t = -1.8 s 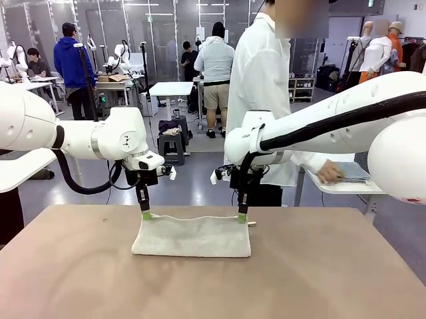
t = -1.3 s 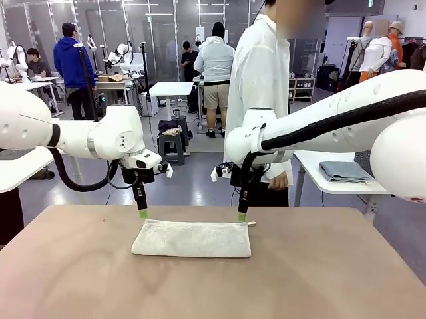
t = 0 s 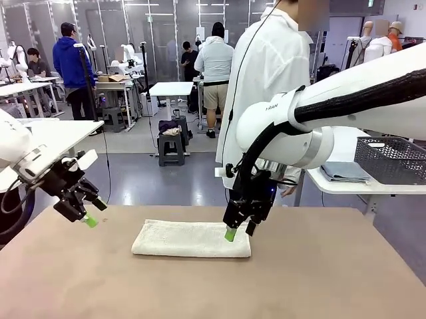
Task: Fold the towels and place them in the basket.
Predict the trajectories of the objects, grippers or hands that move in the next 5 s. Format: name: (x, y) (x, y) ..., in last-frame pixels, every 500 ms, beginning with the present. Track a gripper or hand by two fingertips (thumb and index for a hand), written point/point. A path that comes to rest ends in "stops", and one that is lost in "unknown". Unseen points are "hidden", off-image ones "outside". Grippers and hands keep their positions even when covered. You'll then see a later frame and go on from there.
green towel: hidden hidden hidden hidden hidden (319, 108) (339, 96) hidden hidden hidden hidden
hand on the left: (293, 189)/(283, 196) outside outside outside outside (330, 110)/(334, 114) (357, 75)/(361, 81) outside outside outside outside
hand on the right: outside outside outside outside outside (317, 89)/(319, 93) (329, 70)/(329, 76) outside outside outside outside
robot's left gripper: (95, 225)/(105, 209) (89, 228)/(102, 211) (90, 230)/(102, 212) (93, 227)/(105, 210) (94, 227)/(105, 210) (102, 224)/(112, 206) (103, 219)/(113, 202) stops
robot's right gripper: (248, 235)/(228, 240) (251, 233)/(228, 236) (251, 232)/(221, 229) (252, 230)/(222, 225) (253, 231)/(222, 225) (256, 236)/(225, 231) (256, 234)/(227, 230) (256, 237)/(228, 232) (253, 240)/(228, 236) stops

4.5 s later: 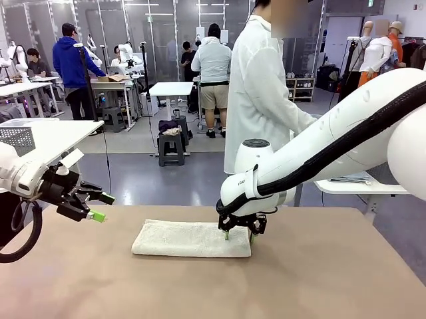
white towel: (192, 239) (192, 239) (192, 239) (192, 239) (194, 239) (220, 237) (218, 233) (208, 234) (198, 235) (194, 235) (190, 236)
robot's right gripper: (251, 241)/(228, 237) (251, 242)/(229, 238) (247, 241)/(232, 239) (237, 239)/(236, 239) (239, 238)/(237, 238) (263, 235)/(261, 235) (260, 215)/(258, 215) (228, 206)/(226, 206) (195, 218)/(193, 218) (184, 221)/(178, 221) (185, 220)/(165, 218)

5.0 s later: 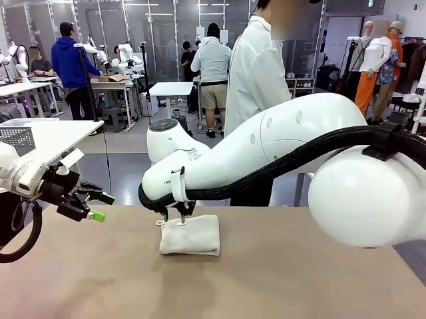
green towel: hidden hidden hidden hidden hidden (349, 158) (346, 166) stops
hand on the left: outside outside outside outside outside (363, 166)/(363, 173) (348, 172)/(345, 179) (332, 175)/(328, 181) outside outside (291, 183)/(282, 188)
robot's right gripper: (185, 220)/(165, 218) (212, 215)/(185, 211) (239, 220)/(211, 214) (240, 220)/(211, 214) (240, 220)/(211, 214) (240, 220)/(211, 214) (231, 230)/(203, 223) (228, 230)/(201, 224) (228, 233)/(204, 227) (226, 233)/(206, 229) (218, 232)/(211, 230)

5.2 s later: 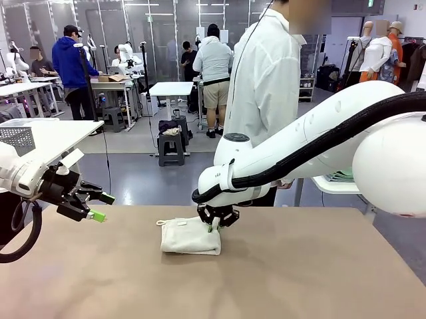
white towel: (191, 236) (191, 236) (211, 231) (231, 227) (272, 225) (319, 224) (329, 223) stops
blue-gray towel: hidden hidden hidden (316, 120) (314, 116) (311, 111) (283, 122) (248, 137) (221, 152) (225, 164) (219, 174)
hand on the left: (291, 183)/(282, 188) (290, 185)/(280, 192) (274, 172)/(267, 178) (258, 159)/(254, 164) (250, 155)/(248, 160) (245, 153)/(243, 158) (235, 147)/(234, 153) (224, 140)/(224, 146) (215, 136)/(217, 143) (218, 143)/(222, 152) (210, 151)/(214, 159)
hand on the right: outside outside outside (315, 120)/(319, 121) (315, 104)/(316, 107) (315, 84)/(312, 89) (285, 91)/(282, 97) (248, 106)/(246, 112) (219, 119)/(217, 125) (222, 128)/(219, 134) (218, 138)/(215, 144)
robot's right gripper: (215, 231)/(213, 231) (214, 231)/(213, 231) (214, 231)/(213, 231) (244, 223)/(243, 223) (301, 222)/(300, 222) (344, 222)/(342, 222) (354, 220)/(343, 218) (364, 209)/(343, 206) (388, 176)/(365, 172) (422, 161)/(395, 156) outside/(402, 160)

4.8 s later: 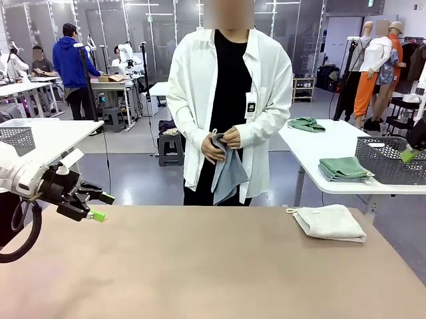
blue-gray towel: (228, 171) (206, 179) (185, 188) (182, 189) (197, 183) (195, 250) (191, 271) (188, 263) stops
hand on the left: (219, 148)/(224, 157) (198, 155)/(199, 163) (175, 165)/(172, 171) (149, 170)/(147, 176) (145, 152)/(147, 161) (148, 208)/(146, 217) (149, 224)/(147, 233) (152, 215)/(150, 223) (164, 207)/(163, 214) (177, 200)/(175, 205) (196, 202)/(191, 208)
hand on the right: (224, 134)/(220, 140) (208, 146)/(208, 151) (194, 158)/(196, 161) (213, 159)/(215, 164) (244, 153)/(241, 160) (249, 210)/(245, 219) (247, 227)/(244, 236) (243, 215)/(241, 224) (245, 197)/(247, 205) (247, 178)/(252, 187) (258, 173)/(260, 179)
robot's left gripper: (104, 219)/(113, 202) (104, 219)/(113, 202) (104, 219)/(113, 202) (104, 219)/(113, 202) (104, 219)/(113, 202) (104, 219)/(113, 202) (104, 219)/(113, 202) (104, 219)/(113, 202) (104, 219)/(113, 202) (101, 201)/(110, 183) (112, 191)/(117, 170)
robot's right gripper: outside/(402, 160) outside/(402, 161) outside/(402, 161) outside/(402, 161) outside/(402, 161) outside/(402, 161) outside/(402, 161) outside/(402, 161) outside/(402, 161) (403, 145)/(371, 147) (287, 130)/(266, 151)

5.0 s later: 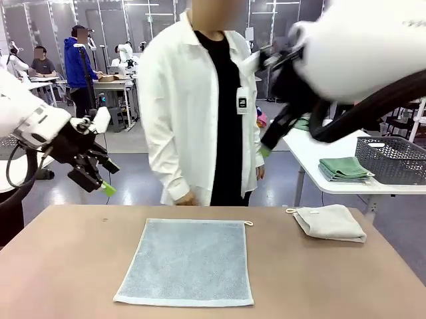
green towel: (306, 124) hidden hidden hidden hidden (306, 125) (304, 130) (304, 135) (308, 139) (316, 137) (337, 116)
hand on the left: (196, 202)/(191, 208) outside outside outside outside outside outside (311, 122)/(308, 129) (308, 132)/(305, 140) (313, 133)/(311, 141) (348, 97)/(347, 104)
hand on the right: (258, 173)/(260, 179) outside outside outside outside (293, 121)/(297, 123) outside outside outside (298, 112)/(301, 117) (326, 87)/(328, 91)
robot's left gripper: (112, 191)/(117, 170) (111, 210)/(120, 185) (108, 214)/(118, 188) (110, 220)/(121, 194) (118, 264)/(127, 234) (117, 296)/(127, 264) (114, 298)/(127, 265) (114, 298)/(126, 266) (111, 316)/(125, 283) (115, 318)/(128, 286) outside/(130, 287)
robot's right gripper: (287, 130)/(266, 151) (243, 174)/(238, 204) (243, 178)/(239, 208) (245, 188)/(242, 219) (248, 241)/(249, 274) (241, 269)/(242, 302) (240, 272)/(241, 306) (240, 272)/(240, 306) (245, 282)/(246, 317) (246, 287)/outside (247, 289)/outside

